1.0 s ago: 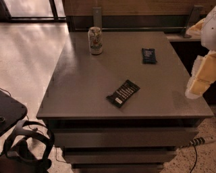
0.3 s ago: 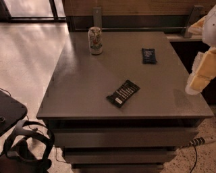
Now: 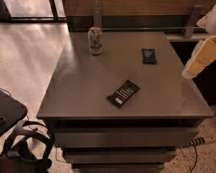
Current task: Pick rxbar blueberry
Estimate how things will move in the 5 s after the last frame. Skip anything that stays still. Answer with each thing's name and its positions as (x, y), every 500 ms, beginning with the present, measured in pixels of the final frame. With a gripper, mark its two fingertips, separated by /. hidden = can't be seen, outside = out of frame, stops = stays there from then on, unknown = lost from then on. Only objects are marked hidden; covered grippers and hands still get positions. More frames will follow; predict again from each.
robot gripper with yellow fingers: (186, 76)/(197, 24) (180, 54)/(209, 25) (175, 45)/(211, 26) (171, 41)/(210, 27) (157, 34)/(198, 29) (137, 35)/(177, 33) (130, 40)/(170, 38) (131, 47)/(169, 44) (133, 51)/(170, 47) (133, 54)/(169, 50) (132, 56)/(167, 53)

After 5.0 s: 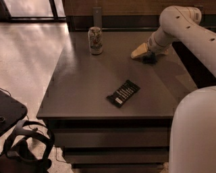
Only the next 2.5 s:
blue snack bar: (149, 56) (149, 56) (150, 56) (150, 55) (149, 50) (148, 48)
robot gripper with yellow fingers: (132, 56)/(167, 53) (138, 55)/(162, 53) (143, 54)/(157, 52) (143, 53)/(156, 50) (142, 49)/(155, 47) (141, 46)/(154, 44)

